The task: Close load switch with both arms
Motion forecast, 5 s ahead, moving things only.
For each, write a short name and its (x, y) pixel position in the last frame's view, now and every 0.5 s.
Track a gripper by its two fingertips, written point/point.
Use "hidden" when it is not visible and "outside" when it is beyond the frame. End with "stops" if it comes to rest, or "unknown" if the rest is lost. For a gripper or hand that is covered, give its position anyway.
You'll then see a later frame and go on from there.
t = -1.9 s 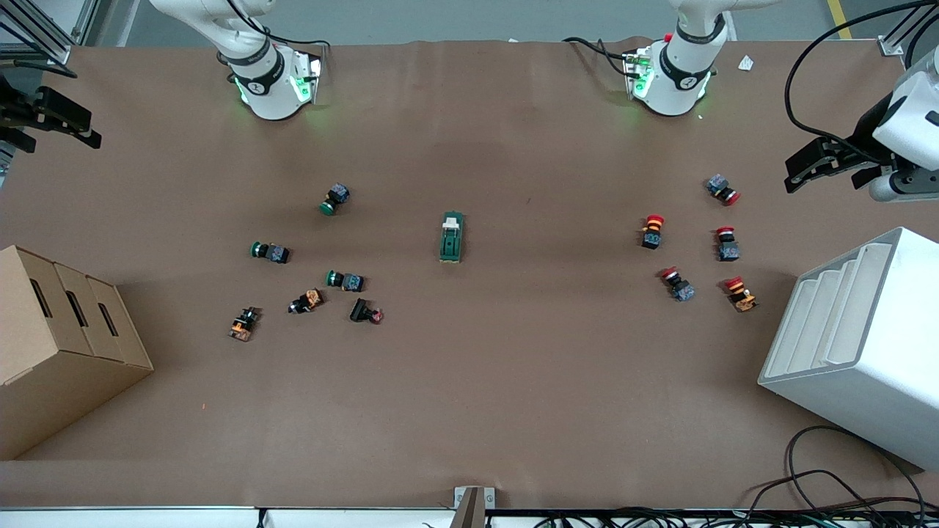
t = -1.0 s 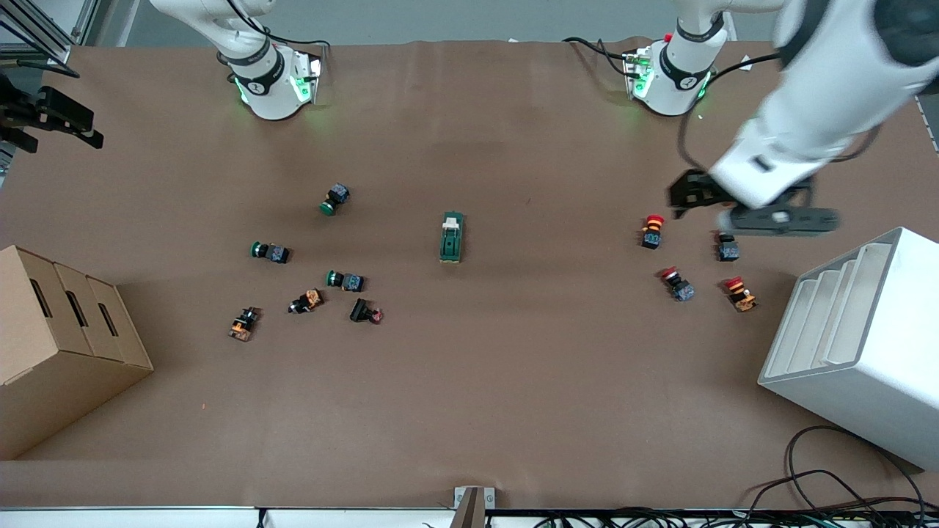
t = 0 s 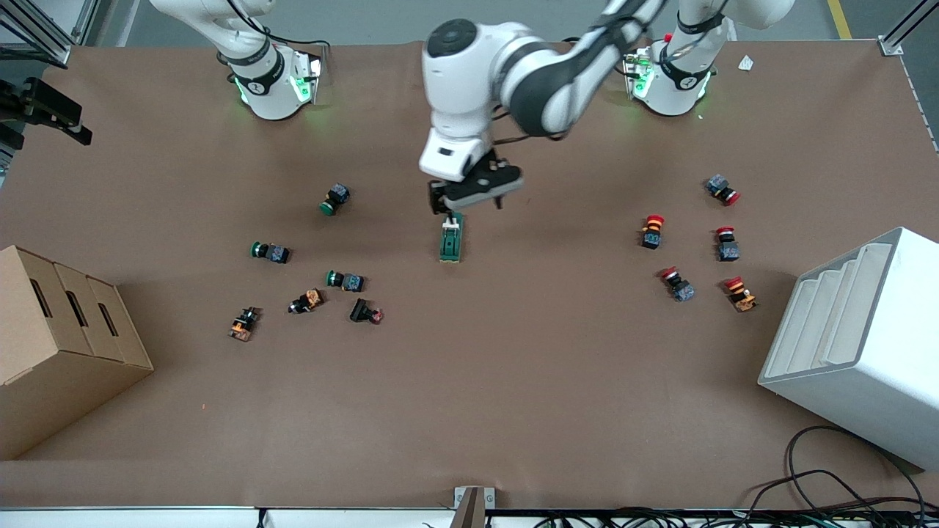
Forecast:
robot's left gripper: (451, 221)/(494, 207) (422, 221)/(461, 209) (426, 209)/(463, 201) (432, 197)/(468, 193) (436, 193)/(471, 190) (442, 200)/(477, 199) (440, 201)/(474, 202) (439, 207)/(474, 209) stops
robot's right gripper: (24, 144)/(88, 140) (36, 159)/(98, 155) (91, 227)/(143, 224) (155, 224)/(204, 229) (303, 209)/(345, 230) (389, 211)/(424, 233) (441, 208)/(471, 231) (454, 202)/(483, 222) (453, 203)/(482, 221) (452, 208)/(479, 226) (451, 216)/(478, 234)

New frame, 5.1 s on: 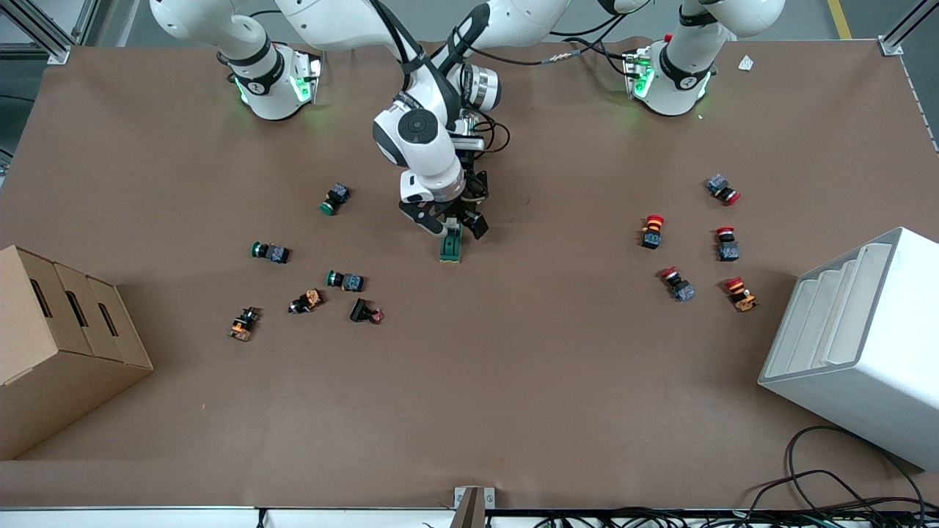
white load switch lever: (450, 224) (450, 231) (449, 241) (449, 246) (449, 251) stops
robot's left gripper: (438, 212)/(473, 214) (438, 214)/(473, 216) (438, 214)/(473, 216) (438, 215)/(473, 216) (437, 216)/(473, 218) (436, 220)/(472, 221) (436, 220)/(472, 221) (426, 220)/(462, 222) (419, 224)/(456, 226) (410, 224)/(450, 226) (403, 243)/(447, 240)
robot's right gripper: (451, 218)/(478, 236) (454, 227)/(480, 246) (456, 236)/(482, 257) (453, 245)/(480, 266) (449, 253)/(476, 273) (449, 257)/(476, 277) (404, 265)/(437, 284) (257, 262)/(302, 268) (117, 242)/(171, 243) (71, 241)/(128, 239) (63, 235)/(121, 233)

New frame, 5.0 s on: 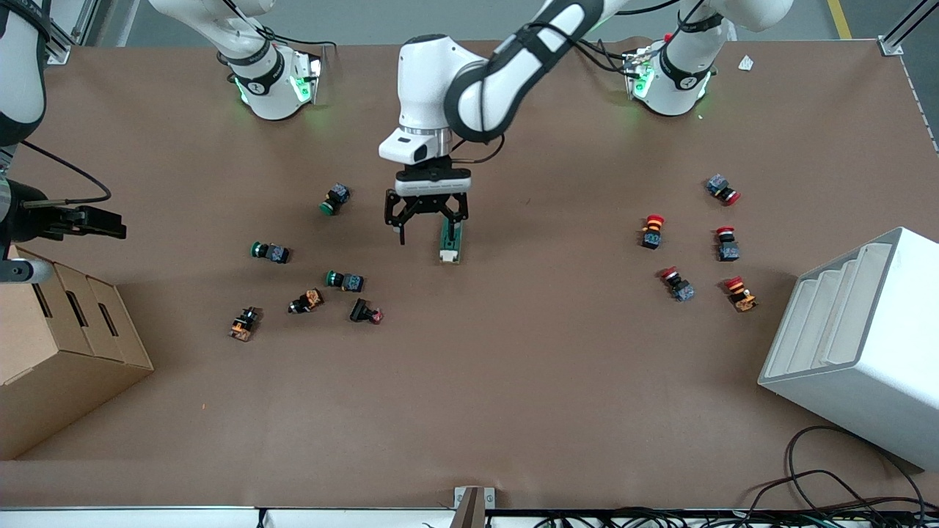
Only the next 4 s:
robot's left gripper: (403, 244)/(448, 240) (422, 268)/(468, 259) (471, 296)/(520, 282) (537, 300)/(587, 284) (646, 297)/(702, 283) (754, 281)/(816, 276) (776, 220)/(839, 222) (764, 165)/(827, 167) (767, 154)/(831, 155)
robot's right gripper: (63, 234)/(121, 233) (68, 233)/(125, 231) (54, 211)/(112, 210) (38, 174)/(99, 173) (38, 162)/(100, 161) (31, 151)/(94, 149) stops

